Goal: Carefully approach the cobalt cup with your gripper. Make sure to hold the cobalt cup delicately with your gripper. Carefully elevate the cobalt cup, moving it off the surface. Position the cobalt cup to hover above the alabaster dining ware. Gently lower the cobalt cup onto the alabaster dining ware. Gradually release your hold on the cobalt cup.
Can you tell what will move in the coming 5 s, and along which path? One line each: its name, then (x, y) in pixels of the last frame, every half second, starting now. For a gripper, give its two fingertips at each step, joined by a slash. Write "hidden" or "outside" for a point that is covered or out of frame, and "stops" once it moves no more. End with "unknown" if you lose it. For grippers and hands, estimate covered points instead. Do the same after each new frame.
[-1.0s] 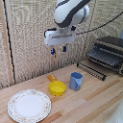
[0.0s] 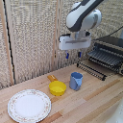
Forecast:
blue cup: (76, 81) (76, 81) (76, 81) (76, 81) (76, 81) (76, 81) (76, 80) (76, 71) (72, 61) (63, 58) (51, 62)
gripper: (78, 55)/(68, 56) (86, 61)/(75, 62) (89, 69)/(78, 70) (91, 77)/(80, 77) (88, 79)/(77, 80) (85, 77)/(77, 78) (82, 78)/(81, 78) (84, 71)/(83, 71) (80, 59)/(79, 59) (70, 56)/(69, 56) (58, 59)/(57, 60)

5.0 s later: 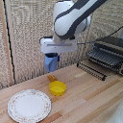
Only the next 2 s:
blue cup: (51, 62) (40, 71) (36, 83) (31, 94) (28, 101)
gripper: (58, 59)/(57, 60) (48, 68)/(47, 68) (40, 84)/(39, 84) (37, 97)/(36, 97) (35, 95)/(33, 96)

